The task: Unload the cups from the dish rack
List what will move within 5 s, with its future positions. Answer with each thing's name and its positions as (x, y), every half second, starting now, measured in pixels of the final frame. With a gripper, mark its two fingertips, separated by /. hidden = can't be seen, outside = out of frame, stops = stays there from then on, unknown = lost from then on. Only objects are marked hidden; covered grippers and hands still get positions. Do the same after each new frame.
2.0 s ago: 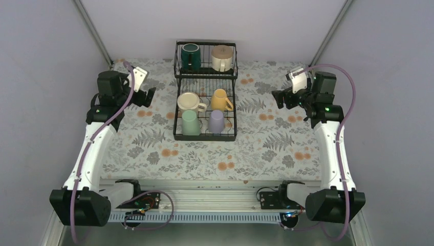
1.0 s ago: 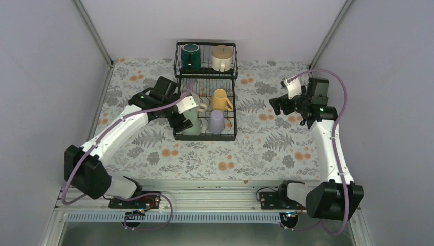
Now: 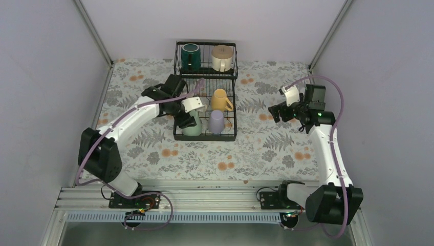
light green cup: (192, 123) (211, 79) (223, 69) (233, 65) (239, 62) (239, 64) (257, 76) (288, 94) hidden hidden hidden
robot's left gripper: (190, 112)/(195, 124) (202, 65)/(209, 82) (215, 52)/(223, 69) (225, 51)/(233, 68) (230, 50)/(236, 67) (228, 52)/(235, 71) (203, 50)/(216, 73) (180, 55)/(193, 78) (175, 75)/(185, 98) (176, 80)/(184, 103) (178, 83)/(186, 105)
robot's right gripper: (269, 109)/(288, 99) (249, 94)/(258, 81) (245, 82)/(246, 73) (244, 75)/(243, 68) (244, 74)/(243, 71) (245, 74)/(245, 73) (264, 80)/(264, 79) (288, 99)/(289, 98) (307, 100)/(308, 99) (307, 106)/(308, 105) (303, 106)/(308, 103)

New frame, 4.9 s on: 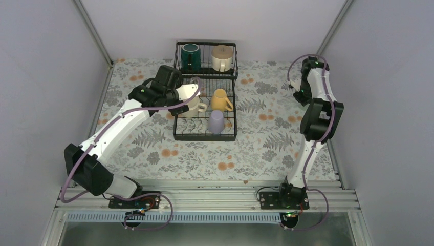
lavender cup: (216, 122) (216, 122) (216, 122) (216, 122) (216, 123) (217, 124) (219, 113) (227, 76) (235, 61) (242, 58) (250, 58)
robot's left gripper: (178, 83)/(186, 105) (181, 85)/(189, 107) (198, 96)/(203, 118) (213, 104)/(217, 124) (217, 108)/(220, 127) (218, 116)/(219, 129) (217, 111)/(219, 125) (219, 54)/(227, 73) (227, 55)/(235, 73) (233, 49)/(241, 67) (241, 48)/(248, 67)
robot's right gripper: (304, 106)/(308, 104) (304, 99)/(314, 92) (285, 93)/(297, 83) (262, 102)/(273, 91) (262, 102)/(274, 91) (263, 101)/(275, 91) (262, 99)/(274, 90) (252, 81)/(260, 71) (252, 72)/(253, 66) (253, 72)/(252, 66) (255, 75)/(255, 68)

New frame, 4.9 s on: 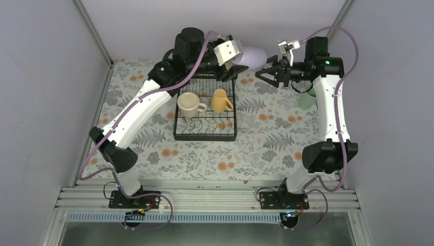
lavender cup: (250, 58) (252, 60) (262, 66) (272, 72) (281, 79) (285, 89) (288, 96) stops
robot's left gripper: (240, 48)/(247, 67) (244, 53)/(249, 71) (236, 62)/(244, 86) (209, 46)/(223, 70) (192, 60)/(204, 83) (185, 77)/(193, 100) (185, 81)/(193, 104) (186, 83)/(194, 106) (191, 87)/(197, 109) (204, 93)/(203, 114) (208, 96)/(203, 115)
robot's right gripper: (255, 75)/(255, 67) (255, 74)/(255, 71) (254, 78)/(254, 77) (259, 83)/(260, 82) (279, 87)/(280, 86) (284, 96)/(285, 96) (281, 102)/(282, 101) (278, 102)/(284, 98) (284, 83)/(295, 77) (269, 93)/(278, 85) (269, 100)/(275, 92)

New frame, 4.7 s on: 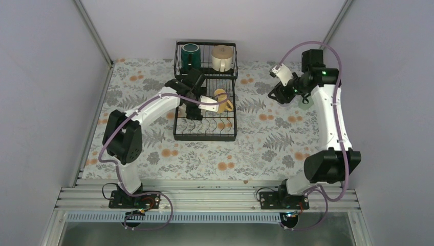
wide cream mug: (190, 105) (190, 105) (190, 105) (190, 105) (190, 105) (189, 109) (199, 111) (204, 101) (216, 98) (226, 97) (231, 92)
robot's left gripper: (205, 98)/(201, 117) (210, 97)/(205, 115) (208, 103)/(205, 113) (207, 102)/(204, 112) (206, 104)/(205, 109) (205, 108)/(204, 111) (213, 110)/(213, 113) (217, 95)/(217, 98) (226, 85)/(226, 89) (231, 87)/(231, 91) (235, 80)/(235, 84)
robot's right gripper: (269, 96)/(277, 88) (268, 100)/(274, 93) (267, 103)/(274, 95) (267, 103)/(273, 96) (267, 102)/(272, 96) (266, 102)/(271, 96) (265, 101)/(270, 95) (259, 104)/(264, 99) (250, 108)/(253, 101) (245, 101)/(245, 95) (243, 102)/(243, 95)

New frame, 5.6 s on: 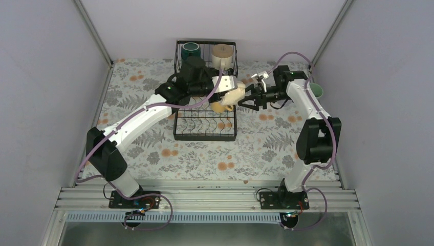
wide cream mug: (233, 94) (236, 95) (241, 98) (258, 102) (277, 111) (295, 119) (300, 122) stops
robot's left gripper: (234, 83)/(235, 87) (236, 82)/(237, 86) (232, 69)/(236, 89) (217, 62)/(224, 86) (198, 67)/(205, 92) (195, 76)/(200, 100) (198, 83)/(200, 107) (198, 84)/(200, 108) (200, 91)/(201, 114) (203, 91)/(203, 114) (219, 97)/(213, 118)
robot's right gripper: (238, 103)/(237, 97) (235, 102)/(235, 100) (238, 108)/(238, 107) (257, 111)/(258, 110) (287, 122)/(288, 121) (295, 127)/(296, 126) (294, 128)/(295, 127) (296, 127)/(297, 126) (295, 128)/(297, 127) (293, 129)/(300, 124) (289, 114)/(300, 103)

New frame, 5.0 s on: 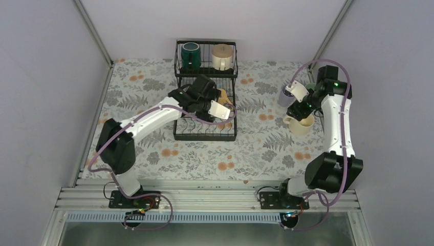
robot's left gripper: (220, 97)/(214, 118) (233, 98)/(225, 117) (234, 104)/(228, 117) (232, 106)/(226, 117) (230, 113)/(224, 122) (237, 110)/(228, 125) (222, 86)/(217, 111) (166, 57)/(180, 81) (155, 64)/(173, 84) (161, 67)/(177, 86) (184, 70)/(195, 94)
robot's right gripper: (288, 114)/(299, 103) (279, 117)/(288, 106) (277, 118)/(285, 107) (275, 117)/(283, 107) (275, 119)/(282, 109) (271, 124)/(279, 113) (255, 120)/(262, 105) (223, 115)/(230, 102) (218, 108)/(224, 100) (221, 107)/(222, 105) (229, 97)/(230, 95)

